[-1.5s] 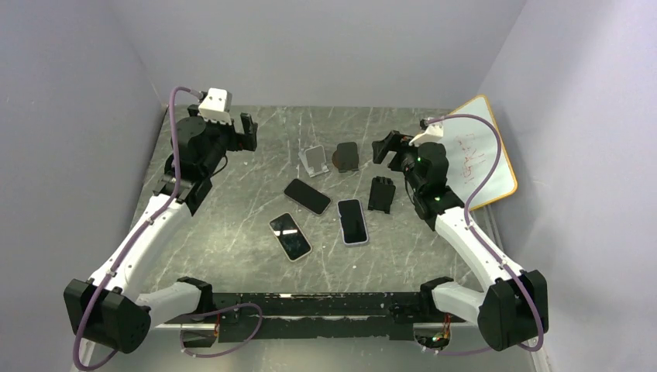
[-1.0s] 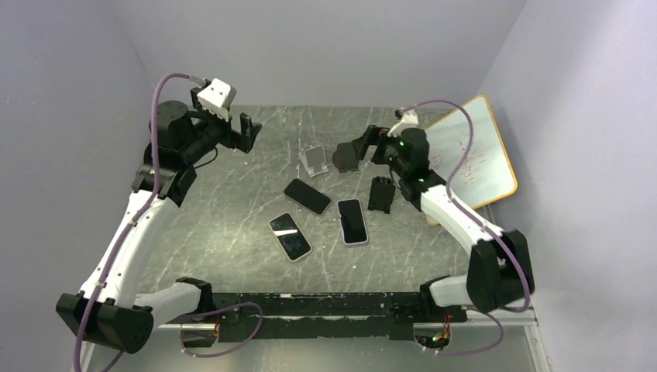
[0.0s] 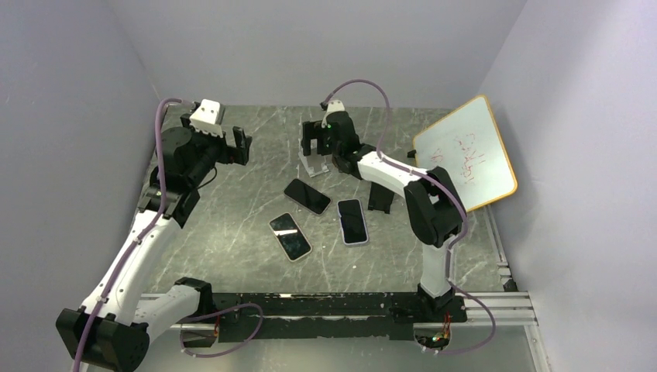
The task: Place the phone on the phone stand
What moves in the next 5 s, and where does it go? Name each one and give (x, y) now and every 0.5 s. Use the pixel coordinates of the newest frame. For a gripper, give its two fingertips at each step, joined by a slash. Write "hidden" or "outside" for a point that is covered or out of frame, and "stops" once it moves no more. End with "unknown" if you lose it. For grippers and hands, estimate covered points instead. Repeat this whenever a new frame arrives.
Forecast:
silver phone stand: (313, 160) (313, 160) (313, 160) (304, 159) (290, 159) stops
robot's right gripper: (302, 143)/(327, 138) (301, 157)/(325, 152) (304, 156)/(322, 151) (297, 151)/(315, 147) (278, 153)/(297, 150) (268, 159)/(293, 154) (277, 138)/(303, 133) (315, 125)/(340, 123) (330, 143)/(356, 140) (334, 146)/(359, 142) (337, 149)/(356, 147)

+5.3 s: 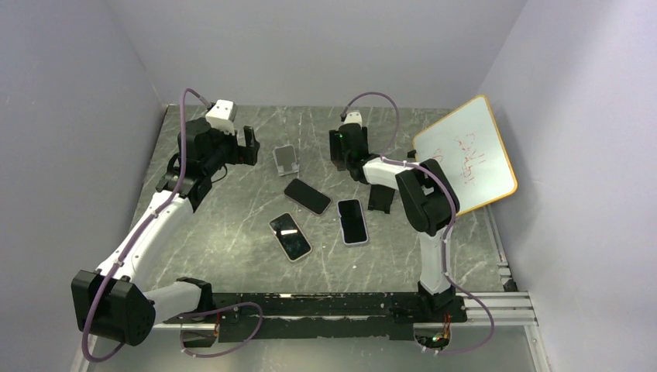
dark phone stand with round brown base: (346, 157) (332, 152) (325, 153) stops
black phone stand: (382, 194) (382, 194) (382, 194) (382, 194) (382, 194) (382, 194) (382, 194) (381, 192) (366, 171) (359, 157) (358, 155)
robot's left gripper: (228, 138)/(258, 143) (229, 138)/(258, 144) (229, 138)/(258, 143) (229, 137)/(258, 143) (231, 138)/(260, 143) (239, 142)/(267, 148) stops
robot's right gripper: (336, 148)/(354, 146) (321, 144)/(339, 142) (311, 147)/(330, 145) (310, 146)/(336, 143) (365, 146)/(395, 151) (378, 174)/(407, 179) (372, 179)/(399, 184) (373, 184)/(393, 188) (357, 160)/(377, 163) (350, 146)/(369, 148) (347, 136)/(374, 133)

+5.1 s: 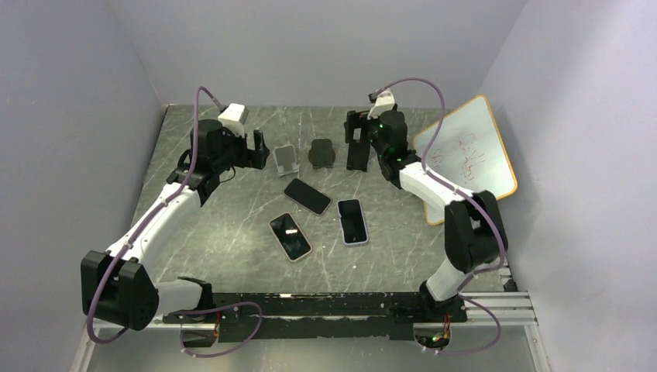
black phone: (307, 196) (307, 196) (307, 196) (307, 196) (307, 196) (306, 197) (297, 200) (292, 205) stops
robot's left gripper: (241, 145)/(268, 151) (242, 145)/(269, 151) (242, 145)/(270, 151) (250, 148)/(275, 157) (259, 152)/(282, 164) (247, 178)/(273, 178) (256, 207)/(279, 203) (263, 206)/(279, 201) (267, 205)/(278, 199) (269, 203)/(275, 200) (272, 199)/(274, 197)
robot's right gripper: (345, 124)/(373, 119) (313, 178)/(333, 162) (307, 204)/(323, 186) (305, 211)/(320, 193) (306, 209)/(320, 192) (306, 208)/(320, 193) (297, 209)/(311, 197) (291, 216)/(303, 204) stops

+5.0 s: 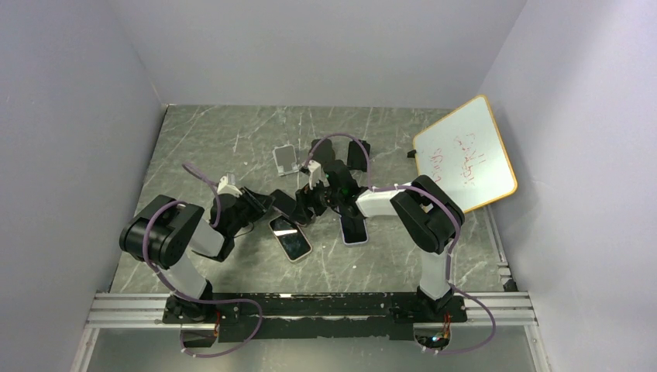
black phone: (289, 207) (294, 201) (295, 189) (292, 164) (292, 141) (288, 146) (284, 146) stops
robot's left gripper: (272, 199)/(274, 197) (277, 187)/(280, 186) (281, 171)/(283, 171) (285, 148)/(287, 149) (286, 127)/(287, 128) (281, 123)/(282, 125) (278, 130)/(279, 131) (280, 134)/(281, 135) stops
robot's right gripper: (290, 218)/(302, 206) (298, 220)/(313, 206) (322, 196)/(341, 185) (324, 193)/(344, 182) (325, 193)/(344, 182) (324, 196)/(343, 184) (324, 197)/(342, 186) (323, 201)/(341, 191) stops

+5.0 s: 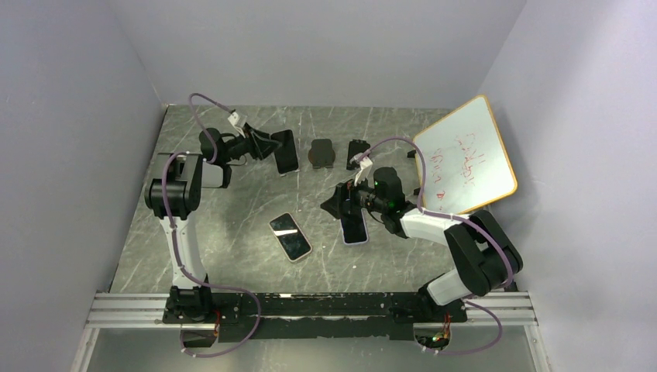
phone in lavender case: (352, 222) (352, 222) (352, 222) (352, 222) (352, 222) (353, 221) (350, 221) (344, 222) (332, 220) stops
robot's left gripper: (277, 138)/(282, 144) (263, 142)/(276, 151) (244, 138)/(265, 142) (253, 158)/(277, 158) (258, 170)/(281, 170) (264, 172)/(287, 172) (274, 175)/(296, 177) (297, 191)/(316, 192) (304, 193)/(322, 192) (310, 195)/(327, 192) (312, 195)/(328, 192)
robot's right gripper: (321, 204)/(339, 194) (333, 194)/(356, 189) (345, 199)/(372, 196) (339, 207)/(366, 203) (340, 217)/(367, 212) (339, 223)/(366, 218) (341, 223)/(364, 220) (332, 223)/(353, 220) (320, 223)/(340, 218) stops

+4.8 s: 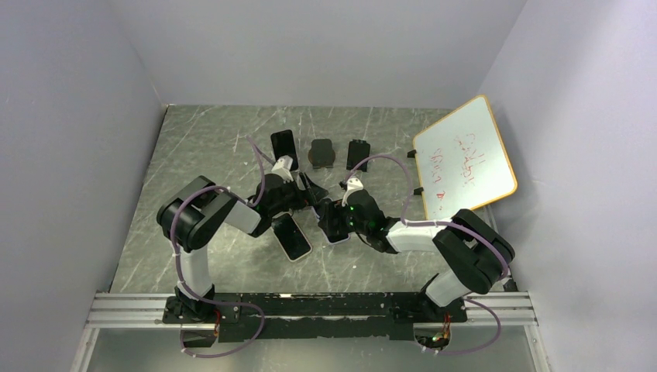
phone in lavender case: (332, 220) (332, 220) (330, 218) (331, 216) (332, 215) (328, 213) (328, 218) (328, 218) (327, 222) (329, 208) (338, 187)
robot's left gripper: (312, 195)/(328, 192) (316, 199)/(326, 197) (317, 205)/(323, 203) (325, 199)/(326, 198) (329, 196)/(330, 197) (332, 192)/(333, 193) (332, 202)/(332, 203) (332, 202)/(332, 203) (330, 204)/(331, 206) (329, 193)/(333, 201) (313, 170)/(325, 177)
robot's right gripper: (320, 224)/(339, 218) (320, 224)/(339, 218) (318, 220)/(337, 215) (316, 221)/(339, 214) (340, 192)/(361, 184) (337, 196)/(351, 187) (338, 198)/(349, 190) (336, 199)/(339, 195) (335, 202)/(336, 200) (337, 193)/(338, 191) (345, 167)/(346, 166)

